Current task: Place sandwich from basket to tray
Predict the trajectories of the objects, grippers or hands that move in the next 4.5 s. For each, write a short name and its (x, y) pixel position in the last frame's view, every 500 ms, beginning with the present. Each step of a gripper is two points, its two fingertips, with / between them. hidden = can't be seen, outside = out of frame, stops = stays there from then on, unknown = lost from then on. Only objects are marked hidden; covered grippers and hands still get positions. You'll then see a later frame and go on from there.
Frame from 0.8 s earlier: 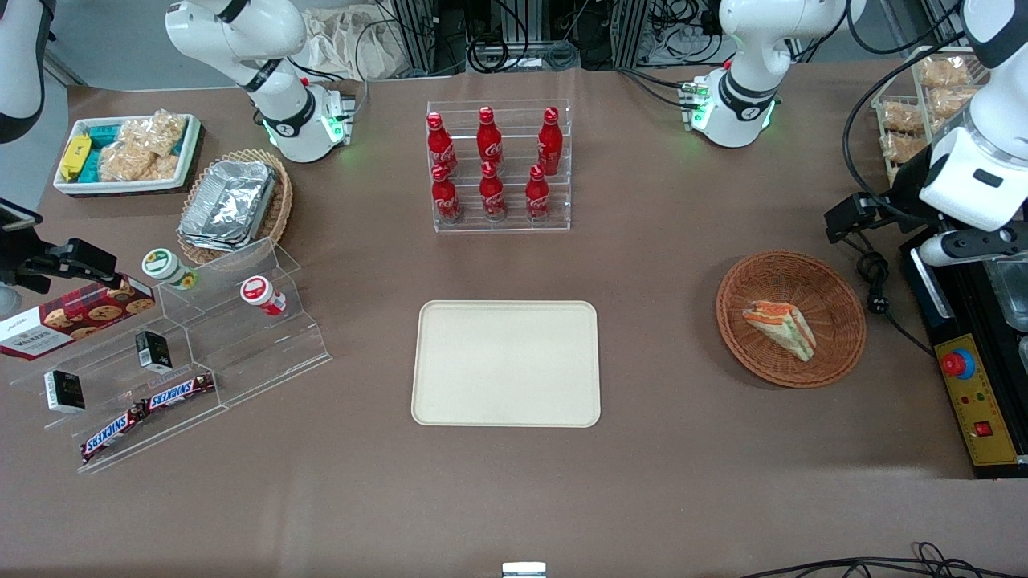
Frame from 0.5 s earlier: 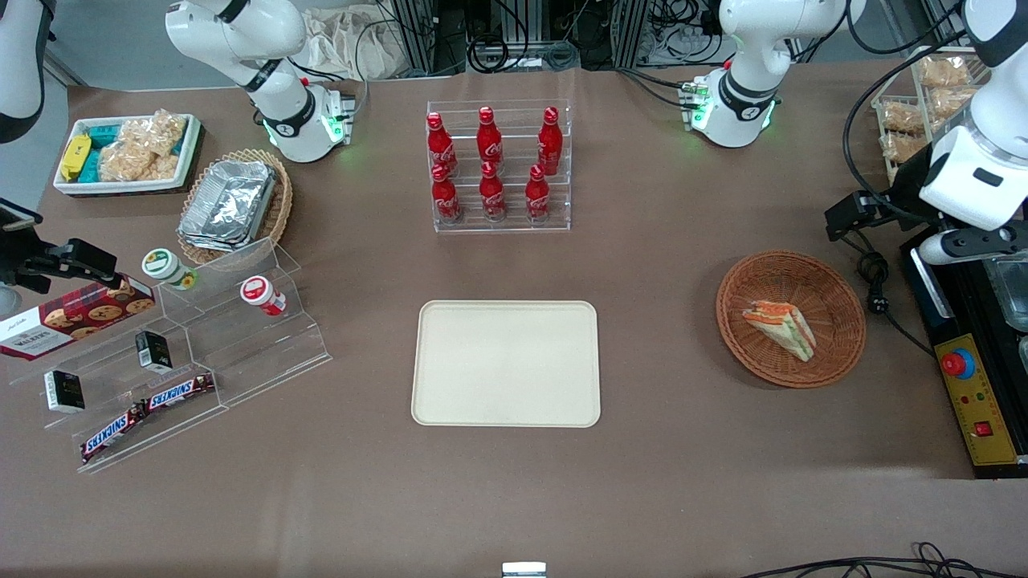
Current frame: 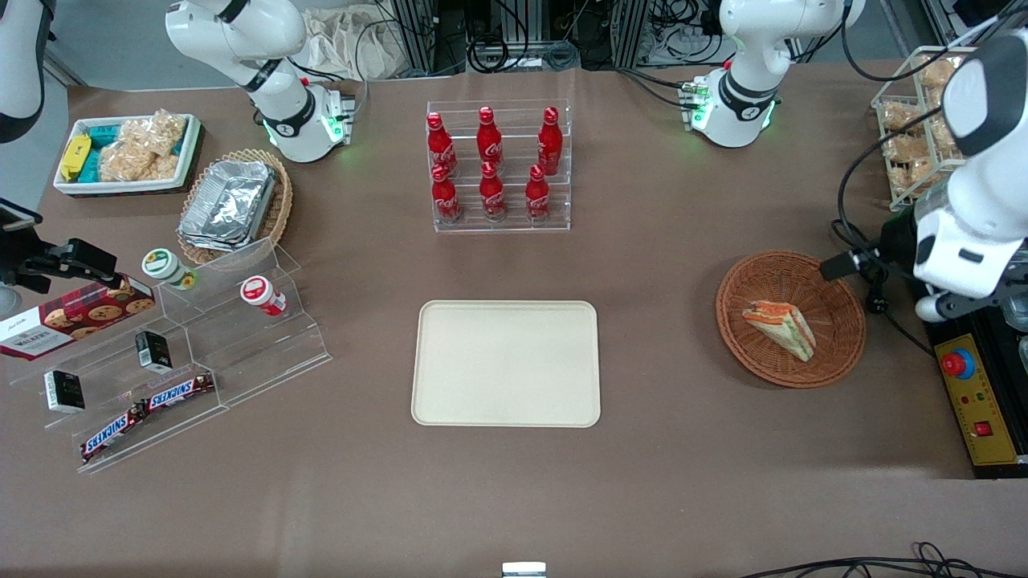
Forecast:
wrapped triangular sandwich: (781, 328) (781, 328) (781, 328) (782, 326) (776, 334) (718, 348) (628, 358) (586, 363) (579, 363) (573, 363)
right gripper: (822, 267)/(829, 279) (802, 313)/(810, 326) (782, 320)/(790, 333) (781, 322)/(789, 336) (776, 328)/(785, 341) (715, 341)/(728, 350) (619, 355)/(640, 358) (585, 352)/(605, 356) (596, 336)/(610, 347) (606, 323)/(614, 339)

